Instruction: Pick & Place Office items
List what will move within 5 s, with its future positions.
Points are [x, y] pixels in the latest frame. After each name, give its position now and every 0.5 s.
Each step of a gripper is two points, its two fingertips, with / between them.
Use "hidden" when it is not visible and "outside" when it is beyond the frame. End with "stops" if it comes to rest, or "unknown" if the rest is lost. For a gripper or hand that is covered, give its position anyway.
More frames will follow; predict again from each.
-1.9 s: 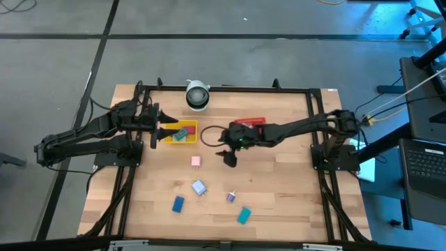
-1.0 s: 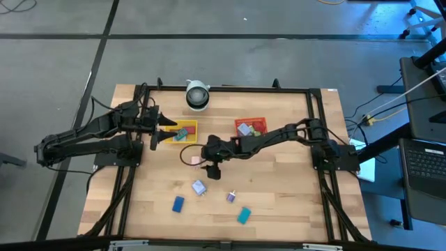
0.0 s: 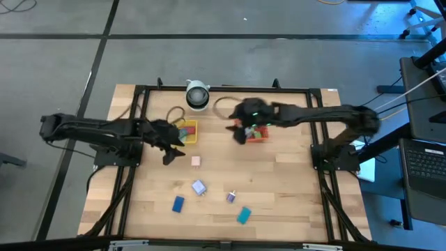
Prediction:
pink charger plug: [196, 162] [196, 162] [196, 162] [196, 162] [197, 162] [200, 147] [203, 136] [207, 139] [208, 143] [207, 145] [205, 147]
robot's left gripper: [184, 146]/[185, 154] [193, 153]/[193, 163] [196, 157]/[196, 169] [196, 158]/[196, 168] [196, 161]/[195, 170] [202, 146]/[201, 155] [206, 133]/[202, 141] [213, 141]/[207, 146] [212, 146]/[205, 150] [211, 147]/[203, 152] [209, 150]/[201, 154]
robot's right gripper: [224, 129]/[228, 119] [247, 124]/[250, 114] [247, 131]/[250, 121] [247, 133]/[250, 122] [247, 134]/[249, 124] [249, 133]/[251, 122] [254, 115]/[258, 103] [243, 130]/[245, 117] [218, 150]/[217, 136] [209, 152]/[207, 138] [208, 149]/[207, 142]

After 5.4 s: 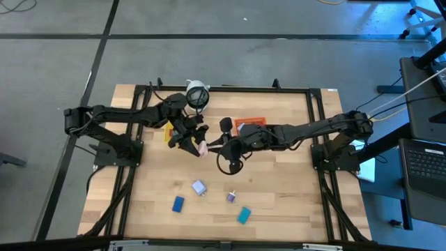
pink charger plug: [203, 149] [202, 150] [201, 152] [201, 154] [200, 157] [198, 160] [199, 156] [201, 151] [211, 140] [233, 117] [255, 93]
robot's left gripper: [208, 151]/[200, 155] [206, 154]/[197, 157] [205, 155]/[197, 158] [205, 157]/[197, 160] [203, 160]/[195, 163] [202, 163]/[194, 165] [203, 159]/[195, 161] [206, 153]/[197, 156] [209, 144]/[200, 148] [210, 121]/[202, 129] [181, 95]/[180, 108]
robot's right gripper: [208, 148]/[207, 145] [209, 154]/[205, 137] [207, 160]/[202, 145] [203, 163]/[198, 148] [200, 164]/[196, 154] [200, 166]/[195, 158] [202, 163]/[197, 156] [202, 158]/[199, 152] [205, 156]/[202, 150] [213, 130]/[212, 123] [254, 92]/[255, 86]

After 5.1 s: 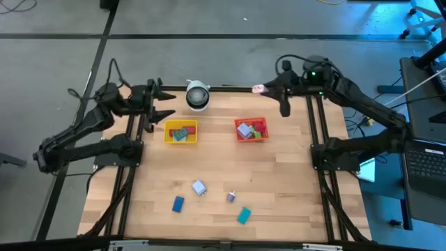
pink charger plug: [259, 89] [263, 106] [263, 118] [259, 123] [255, 128] [252, 130] stops
robot's left gripper: [177, 97]/[176, 110] [174, 100]/[176, 110] [177, 103]/[179, 112] [183, 114]/[184, 123] [185, 119]/[185, 129] [185, 138]/[180, 149] [198, 161]/[193, 173] [200, 179]/[192, 188] [202, 183]/[193, 191] [203, 181]/[194, 190] [200, 186]/[194, 193]
robot's right gripper: [260, 93]/[260, 87] [269, 104]/[270, 100] [261, 122]/[263, 119] [253, 130]/[255, 126] [250, 130]/[253, 124] [245, 129]/[247, 121] [245, 130]/[246, 123] [243, 139]/[244, 131] [242, 147]/[242, 139] [242, 153]/[241, 144] [242, 156]/[241, 147]

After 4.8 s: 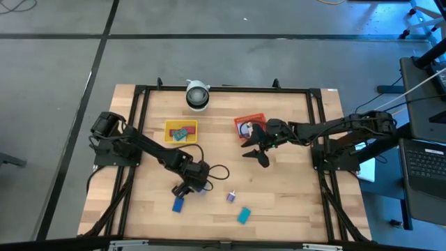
light blue charger plug: [201, 188] [204, 187] [215, 156] [216, 137] [213, 138] [212, 140] [211, 143] [210, 146] stops
robot's left gripper: [202, 183]/[194, 192] [202, 185]/[196, 193] [219, 163]/[214, 171] [215, 131]/[208, 136] [214, 138]/[207, 142] [213, 140]/[206, 144] [213, 143]/[205, 146] [210, 147]/[203, 149] stops
robot's right gripper: [242, 156]/[241, 147] [242, 156]/[241, 147] [241, 148]/[241, 137] [246, 138]/[246, 126] [232, 140]/[231, 126] [224, 144]/[222, 129] [214, 149]/[211, 135] [213, 149]/[211, 143] [212, 150]/[209, 139] stops

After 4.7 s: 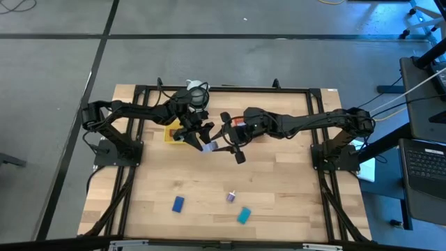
light blue charger plug: [210, 147] [209, 149] [208, 148] [208, 148] [213, 144] [223, 139] [240, 132] [257, 125] [262, 122] [259, 123] [258, 125]
robot's left gripper: [211, 148]/[203, 150] [210, 150]/[202, 152] [210, 150]/[202, 152] [210, 150]/[202, 152] [212, 144]/[202, 146] [209, 140]/[200, 143] [189, 112]/[179, 123] [176, 111]/[172, 122] [181, 121]/[178, 131] [182, 128]/[178, 139] [182, 129]/[178, 140]
robot's right gripper: [212, 150]/[209, 141] [209, 153]/[206, 143] [209, 153]/[207, 146] [210, 153]/[207, 147] [213, 150]/[210, 143] [223, 140]/[221, 134] [249, 117]/[249, 110] [267, 119]/[268, 114] [259, 129]/[260, 125] [257, 128]/[259, 125] [255, 126]/[259, 119]

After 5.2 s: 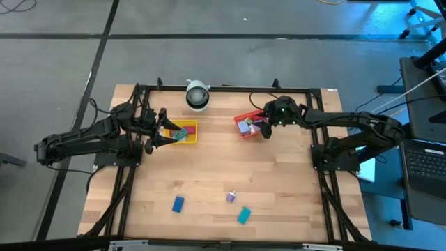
small purple charger plug: [231, 197] [231, 197] [231, 197] [231, 197] [231, 197] [231, 197] hidden hidden [229, 156] [236, 143] [246, 121]
robot's left gripper: [182, 130]/[178, 140] [183, 132]/[180, 141] [184, 138]/[180, 148] [187, 139]/[184, 148] [187, 139]/[184, 149] [187, 139]/[184, 149] [187, 140]/[184, 149] [188, 141]/[185, 150] [185, 142]/[180, 152] [174, 138]/[167, 149] [176, 129]/[172, 141]
robot's right gripper: [253, 123]/[257, 116] [250, 123]/[253, 115] [246, 152]/[244, 142] [240, 179]/[237, 170] [239, 195]/[233, 185] [236, 205]/[229, 195] [233, 201]/[228, 193] [231, 198]/[228, 193] [229, 179]/[227, 174] [239, 138]/[238, 132] [253, 118]/[253, 113]

